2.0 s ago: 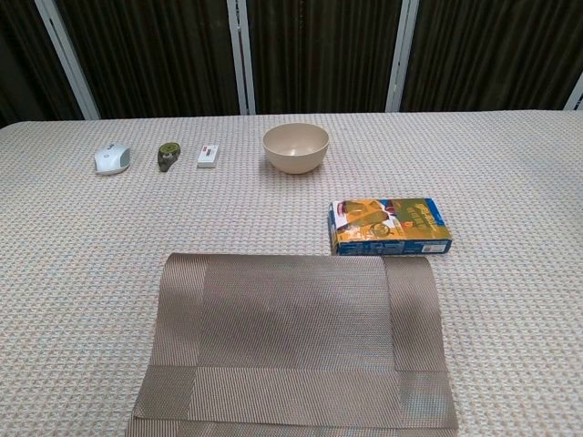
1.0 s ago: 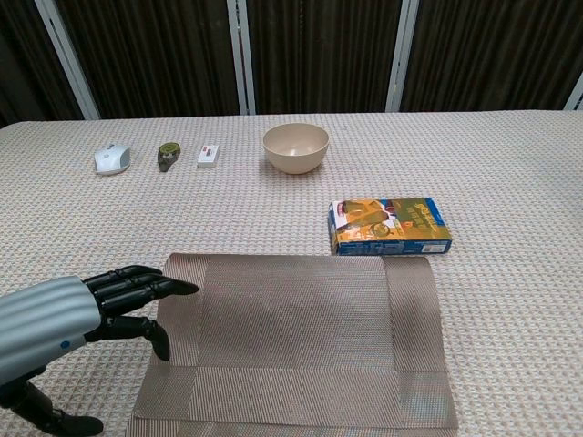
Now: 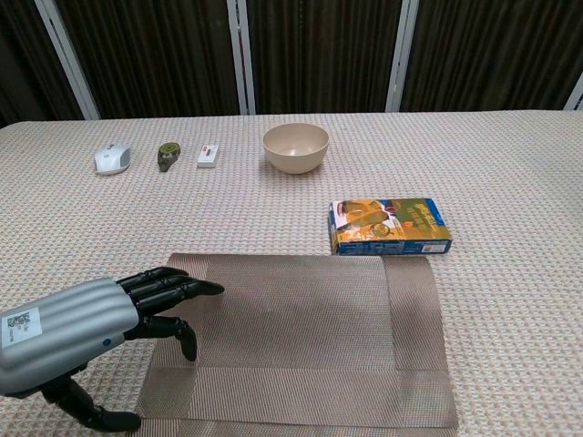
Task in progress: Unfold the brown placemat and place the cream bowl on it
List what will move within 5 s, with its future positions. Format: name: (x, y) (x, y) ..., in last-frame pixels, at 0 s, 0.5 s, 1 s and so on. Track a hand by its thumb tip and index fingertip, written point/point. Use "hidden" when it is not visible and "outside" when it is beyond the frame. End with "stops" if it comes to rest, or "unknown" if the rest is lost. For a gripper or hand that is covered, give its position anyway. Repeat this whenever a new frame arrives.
brown placemat: (296, 346) (297, 344) (297, 343) (297, 342) (296, 341) (294, 332) (293, 298) (279, 294) (269, 302) stops
left robot hand: (139, 422)/(192, 359) (151, 399)/(188, 368) (156, 386)/(177, 375) (157, 378)/(166, 378) (166, 347)/(172, 346) (203, 216)/(209, 217) (190, 152)/(195, 148) (146, 155)/(151, 101) (52, 164)/(52, 74) outside outside
right robot hand: outside outside outside outside outside outside outside outside outside (581, 291)/(497, 195) (509, 409)/(366, 319)

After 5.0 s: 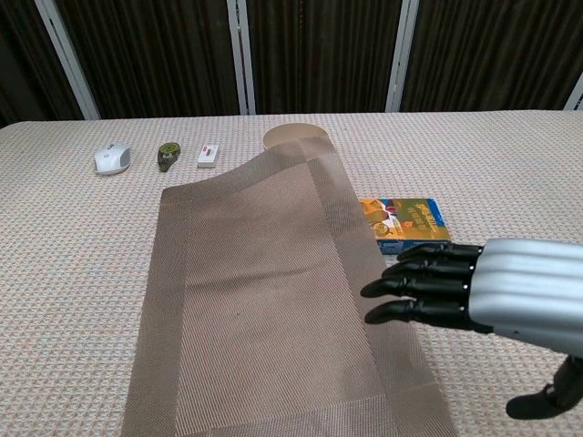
brown placemat: (269, 302) (269, 302) (269, 302) (269, 302) (269, 302) (271, 305) (303, 312) (355, 285) (339, 250) (332, 262) (332, 262)
right robot hand: (509, 409)/(366, 319) (513, 432)/(373, 360) (469, 435)/(334, 375) (451, 435)/(323, 376) (426, 432)/(305, 365) (381, 402)/(371, 404) (465, 401)/(456, 405) (503, 255)/(491, 246) (466, 192)/(454, 186) (566, 137)/(486, 45) outside

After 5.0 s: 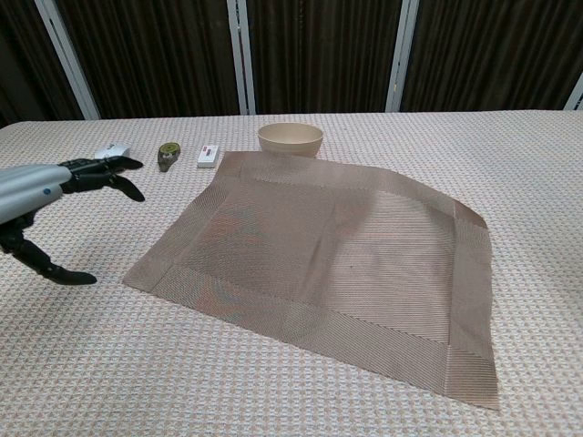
brown placemat: (332, 262) (332, 262) (332, 262) (332, 262) (332, 262) (334, 270) (337, 284) (319, 297) (310, 301) stops
left robot hand: (95, 280)/(143, 199) (118, 292)/(154, 230) (138, 290)/(168, 241) (144, 289)/(168, 248) (148, 271)/(172, 249) (157, 272)/(163, 269) (152, 324)/(159, 320) (126, 360)/(134, 356) (102, 396)/(148, 348) (112, 279)/(165, 161) (181, 174)/(206, 88)

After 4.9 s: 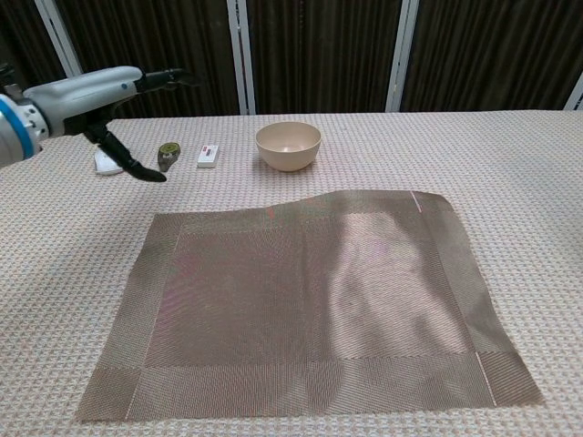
cream bowl: (288, 146) (288, 146) (288, 146) (287, 147) (285, 152) (281, 140) (304, 144) (307, 188) (292, 247) (284, 277) (280, 276)
left robot hand: (165, 178)/(191, 86) (246, 157)/(267, 98) (262, 165)/(276, 130) (274, 169)/(281, 154) (270, 160)/(271, 156) (264, 141)/(266, 136) (281, 145)/(283, 139) (266, 191)/(271, 186) (249, 255)/(254, 250) (212, 262)/(256, 171) (58, 217)/(88, 95)

